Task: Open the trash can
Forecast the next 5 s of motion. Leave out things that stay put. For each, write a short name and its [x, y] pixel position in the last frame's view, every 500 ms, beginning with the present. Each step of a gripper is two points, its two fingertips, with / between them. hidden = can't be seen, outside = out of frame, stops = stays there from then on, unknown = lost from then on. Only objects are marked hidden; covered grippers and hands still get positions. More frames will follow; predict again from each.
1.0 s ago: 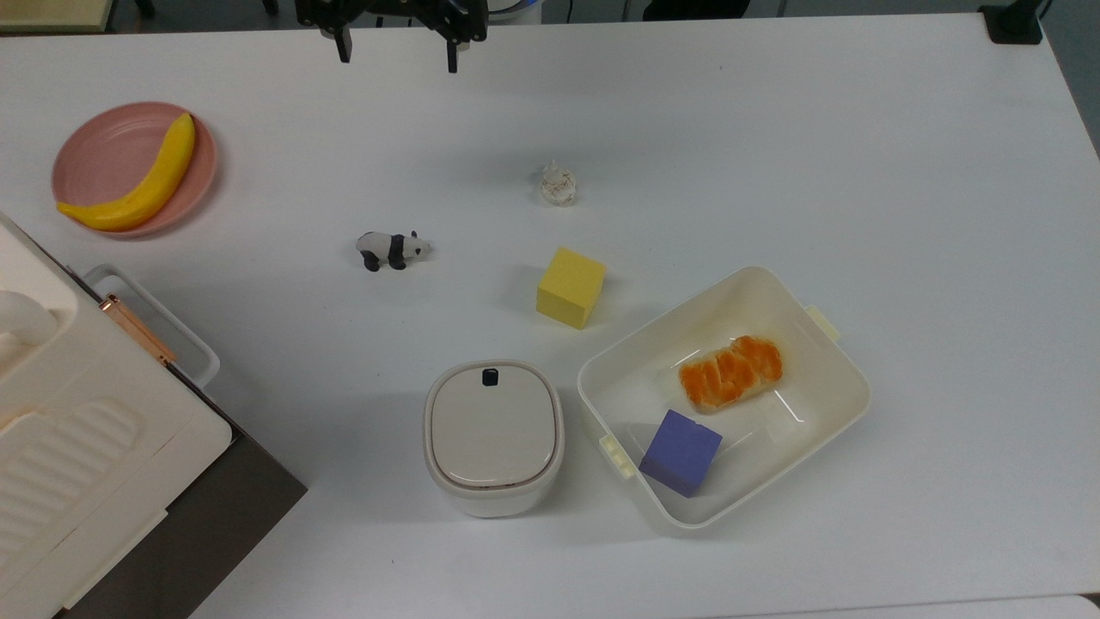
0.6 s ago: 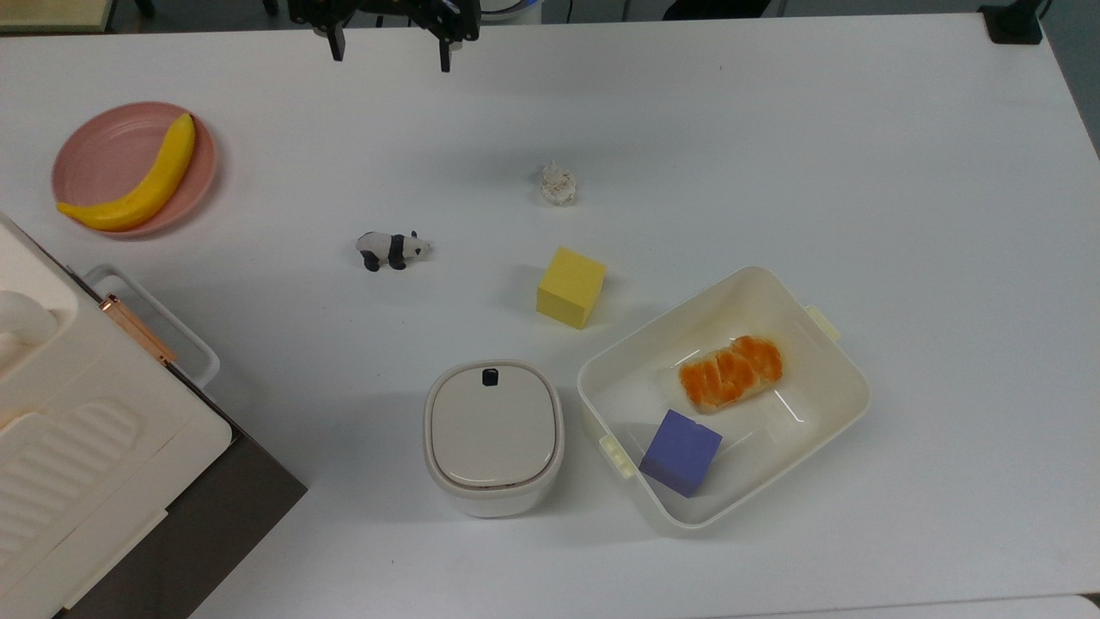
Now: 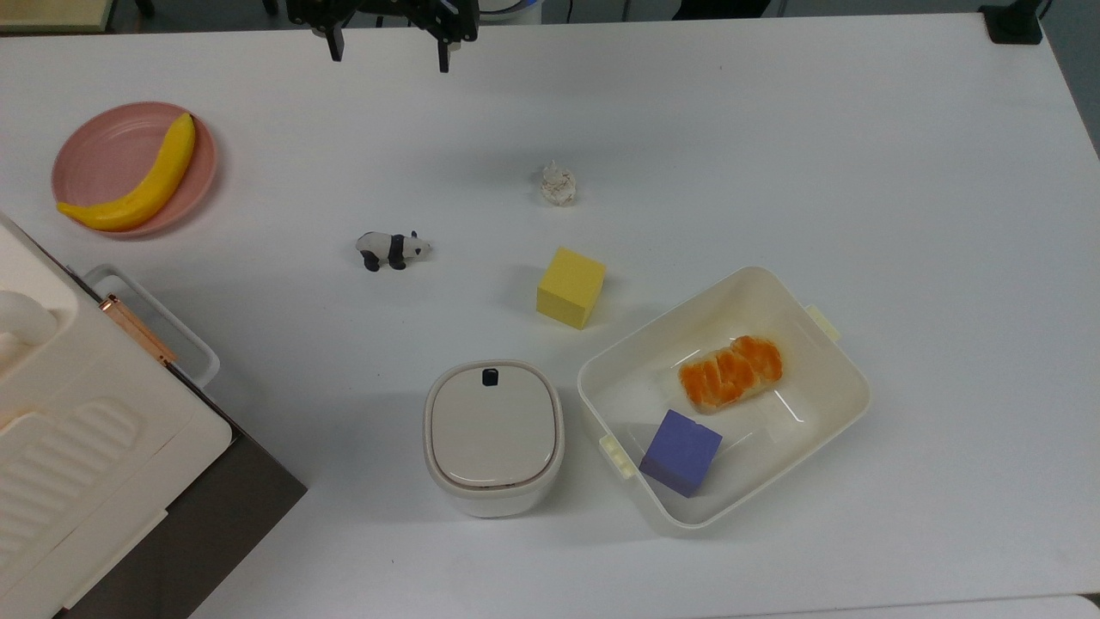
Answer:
gripper: [346, 60]/[442, 70] [350, 68]/[445, 76] [385, 85]/[431, 83] [412, 103]/[413, 103] [422, 199]/[422, 199] [441, 298]/[442, 298] [483, 381]/[483, 381] [487, 401]/[488, 401] [487, 400]/[488, 400] [478, 332]/[479, 332] [447, 215]/[449, 214]

